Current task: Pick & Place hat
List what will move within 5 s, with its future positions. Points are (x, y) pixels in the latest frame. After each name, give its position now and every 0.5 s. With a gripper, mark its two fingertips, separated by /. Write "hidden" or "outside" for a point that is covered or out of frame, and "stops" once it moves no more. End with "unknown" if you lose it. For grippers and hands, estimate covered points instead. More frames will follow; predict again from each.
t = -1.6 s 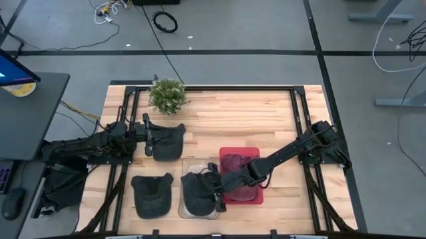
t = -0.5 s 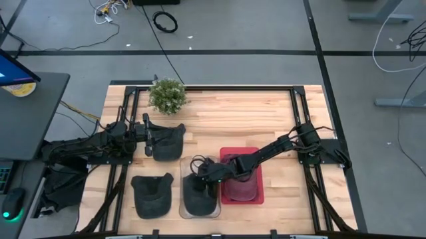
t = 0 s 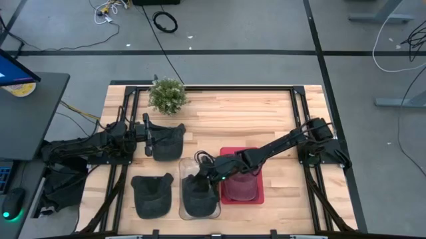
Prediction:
robot's left gripper: (167, 129)/(168, 136) (167, 129)/(168, 136) (167, 129)/(168, 136) (167, 128)/(168, 136) (167, 128)/(168, 136) (167, 129)/(168, 136) (168, 132)/(168, 139) (166, 134)/(165, 140) (157, 143)/(152, 151) (141, 158)/(134, 166) (140, 186)/(131, 193)
robot's right gripper: (192, 191)/(191, 182) (201, 169)/(200, 159) (204, 152)/(203, 142) (223, 136)/(222, 127) (281, 131)/(278, 121) (303, 137)/(298, 125) (301, 131)/(297, 121) (277, 123)/(277, 115) (266, 129)/(268, 121) stops

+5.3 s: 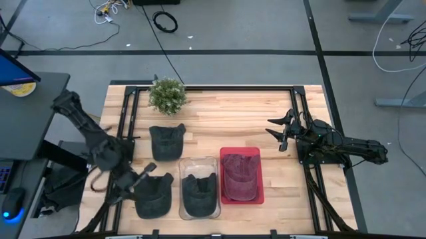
black baseball cap: (152, 196) (152, 196) (152, 196) (152, 196) (151, 194) (157, 191) (177, 188) (195, 187) (201, 191) (201, 192) (202, 195)
robot's left gripper: (156, 199)/(149, 206) (158, 192)/(156, 201) (152, 189)/(153, 197) (151, 192)/(152, 200) (149, 199)/(149, 199) (155, 192)/(155, 192) (170, 191)/(170, 191) (191, 189)/(191, 189) (196, 193)/(196, 193) (197, 192)/(197, 192) (196, 194)/(196, 199)

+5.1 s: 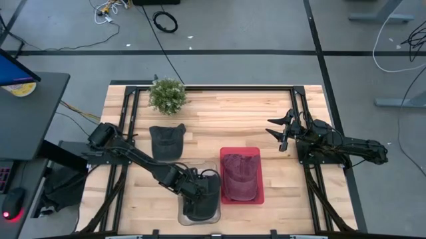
robot's left gripper: (196, 193)/(196, 200) (200, 184)/(201, 193) (215, 178)/(215, 186) (204, 178)/(205, 186) (206, 180)/(206, 187) (210, 180)/(210, 188) (193, 169)/(194, 177) (172, 151)/(175, 158) (162, 139)/(165, 145) stops

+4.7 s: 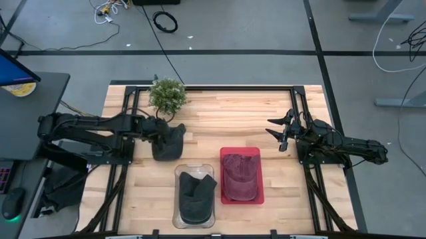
black baseball cap: (167, 143) (167, 143) (168, 142) (170, 140) (175, 141) (183, 157) (192, 178) (197, 196) (195, 196) (195, 193) (199, 193)
robot's left gripper: (164, 135)/(166, 141) (164, 138)/(166, 144) (166, 145)/(167, 147) (169, 140)/(169, 140) (175, 143)/(175, 143) (181, 160)/(181, 160) (190, 183)/(190, 183) (194, 200)/(194, 200) (189, 197)/(189, 197) (190, 191)/(190, 191) (195, 192)/(195, 193)

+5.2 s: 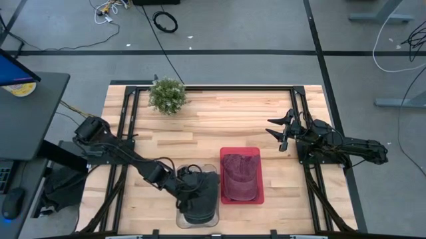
robot's left gripper: (193, 191)/(194, 196) (194, 189)/(194, 196) (196, 187)/(196, 194) (198, 184)/(196, 192) (201, 166)/(200, 174) (200, 164)/(199, 171) (193, 158)/(191, 166) (173, 141)/(172, 148) (161, 136)/(160, 143) (162, 136)/(161, 144) (167, 140)/(166, 147)

